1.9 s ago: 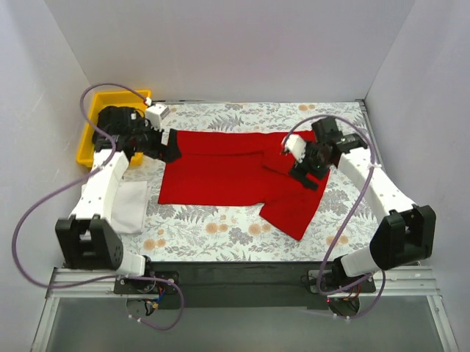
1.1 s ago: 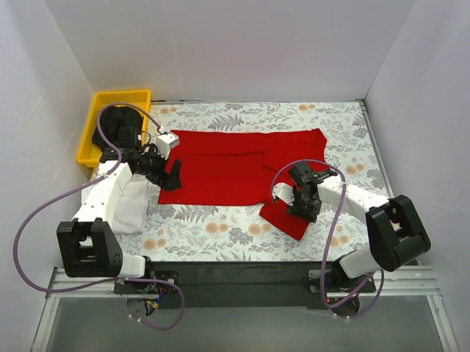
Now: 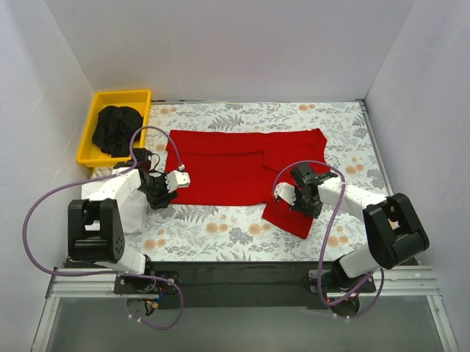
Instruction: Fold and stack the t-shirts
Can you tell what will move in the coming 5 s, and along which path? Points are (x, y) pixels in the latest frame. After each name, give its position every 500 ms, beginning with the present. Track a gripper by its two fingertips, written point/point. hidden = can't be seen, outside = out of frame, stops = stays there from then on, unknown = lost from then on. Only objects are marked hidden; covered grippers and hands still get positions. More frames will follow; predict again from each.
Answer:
red t-shirt: (250, 173) (249, 174) (248, 178) (248, 176) (246, 169) (245, 164) stops
robot's left gripper: (165, 197)/(167, 207) (164, 202)/(164, 203) (162, 214)/(162, 215) (160, 196)/(160, 198) (160, 177)/(160, 178) (162, 171)/(162, 172) (162, 166)/(163, 167) (162, 166)/(163, 166) (161, 167)/(162, 169) (157, 163)/(167, 168) (159, 181)/(172, 181)
robot's right gripper: (313, 215)/(313, 215) (314, 215)/(314, 215) (317, 213)/(317, 213) (318, 196)/(318, 196) (319, 174)/(319, 174) (311, 157)/(311, 157) (312, 154)/(312, 154) (309, 150)/(309, 150) (308, 151)/(308, 151) (322, 144)/(326, 140) (320, 172)/(326, 169)

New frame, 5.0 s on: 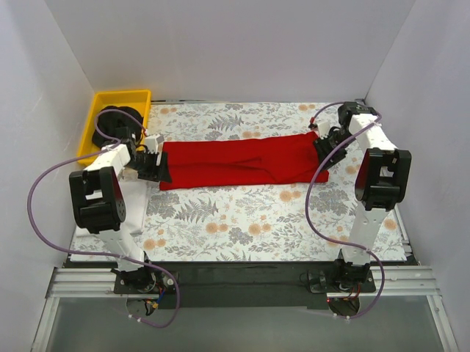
red t-shirt: (245, 162) (245, 162) (245, 164) (247, 171) stops
robot's left gripper: (159, 180)/(172, 181) (162, 188)/(172, 188) (165, 192)/(166, 192) (160, 197)/(161, 197) (174, 164)/(184, 171) (251, 178)/(254, 192) (265, 183)/(267, 198) (274, 189)/(273, 202) (279, 192)/(278, 198) (281, 192)/(280, 197) (283, 189)/(281, 195)
robot's right gripper: (320, 172)/(326, 169) (319, 182)/(325, 179) (325, 183)/(325, 183) (332, 193)/(332, 193) (328, 180)/(333, 178) (320, 186)/(325, 185) (321, 184)/(323, 184) (319, 180)/(319, 180) stops

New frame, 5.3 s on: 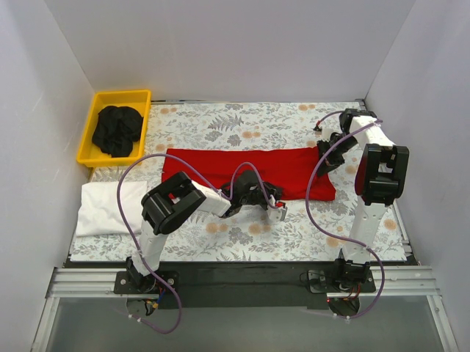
red t-shirt: (248, 174) (248, 174) (248, 174) (248, 174) (248, 174) (248, 174) (248, 174) (245, 171) (236, 161) (238, 161) (242, 174)
robot's left gripper: (283, 189)/(283, 192) (282, 188)/(282, 189) (276, 172)/(276, 173) (274, 162)/(273, 164) (270, 167)/(270, 168) (267, 169)/(266, 177) (240, 143)/(243, 149) (210, 167)/(214, 170) (203, 170)/(207, 173) (208, 182)/(211, 185) (235, 229)/(235, 232)
robot's right gripper: (318, 176)/(318, 176) (315, 171)/(315, 171) (312, 164)/(312, 164) (310, 161)/(310, 161) (310, 169)/(310, 169) (311, 173)/(313, 174) (312, 168)/(313, 168) (303, 177)/(303, 177) (291, 132)/(292, 131) (298, 97)/(308, 91) (317, 130)/(328, 125)

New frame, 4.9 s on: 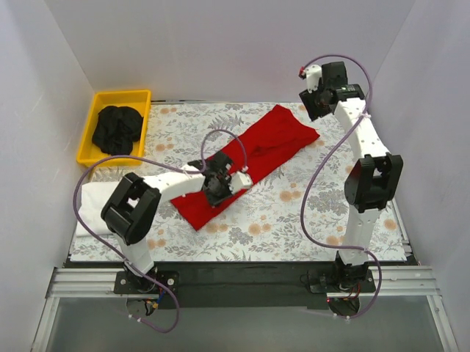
red t-shirt: (242, 166) (244, 198) (245, 205) (243, 186) (245, 175) (245, 174) (245, 174) (245, 174) (245, 173) (245, 169) (245, 160)
robot's left gripper: (218, 203)/(219, 206) (273, 232)/(274, 235) (230, 162)/(233, 164) (203, 153)/(207, 153) (202, 155)/(209, 155) (194, 131)/(206, 150) (215, 233)/(213, 251) (219, 229)/(217, 243) (218, 235)/(217, 237) (224, 230)/(224, 232) (226, 176)/(226, 178)
robot's right gripper: (310, 116)/(321, 110) (312, 146)/(313, 146) (280, 172)/(280, 172) (270, 152)/(270, 152) (265, 129)/(269, 124) (259, 134)/(272, 106) (280, 240)/(274, 221) (277, 243)/(271, 229) (268, 232)/(268, 232) (270, 230)/(270, 230) (268, 178)/(268, 178)

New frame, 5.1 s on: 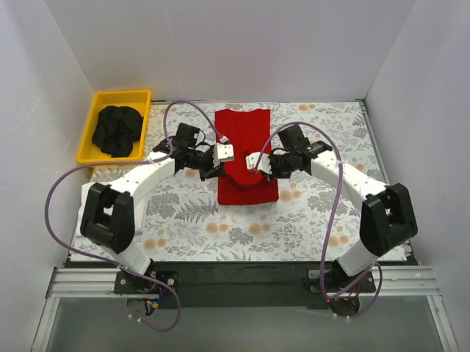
red t-shirt: (245, 158) (245, 153) (245, 153) (245, 153) (245, 153) (245, 154) (240, 165) (239, 181) (238, 176) (237, 172) (236, 167)
robot's left gripper: (226, 174)/(226, 176) (225, 156)/(225, 157) (221, 145)/(223, 150) (220, 165)/(222, 175) (227, 187)/(227, 198) (226, 192)/(226, 194) (226, 192)/(226, 194) (214, 190)/(214, 192) (214, 153)/(214, 155) (212, 155)/(213, 156) (213, 149)/(214, 150)
robot's right gripper: (268, 175)/(268, 175) (265, 158)/(265, 158) (264, 153)/(263, 138) (274, 168)/(274, 155) (270, 195)/(267, 182) (269, 194)/(269, 193) (272, 189)/(272, 189) (267, 188)/(267, 188) (262, 151)/(262, 151) (255, 152)/(255, 152) (256, 147)/(256, 147)

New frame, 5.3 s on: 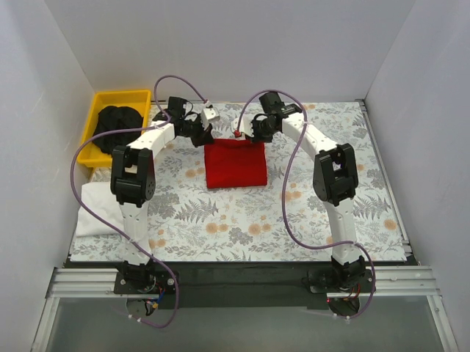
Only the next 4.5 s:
robot's left gripper: (213, 141)/(214, 143) (197, 129)/(207, 134) (224, 163)/(231, 160) (219, 183)/(224, 174) (191, 170)/(198, 162) (175, 175)/(187, 164) (175, 175)/(187, 164) (177, 175)/(189, 164) (196, 179)/(207, 164) (210, 180)/(218, 164)
robot's right gripper: (255, 141)/(255, 141) (264, 137)/(270, 121) (245, 154)/(249, 149) (251, 180)/(255, 181) (244, 177)/(249, 172) (207, 180)/(213, 168) (207, 189)/(212, 177) (210, 184)/(210, 184) (211, 179)/(211, 179) (207, 183)/(207, 183)

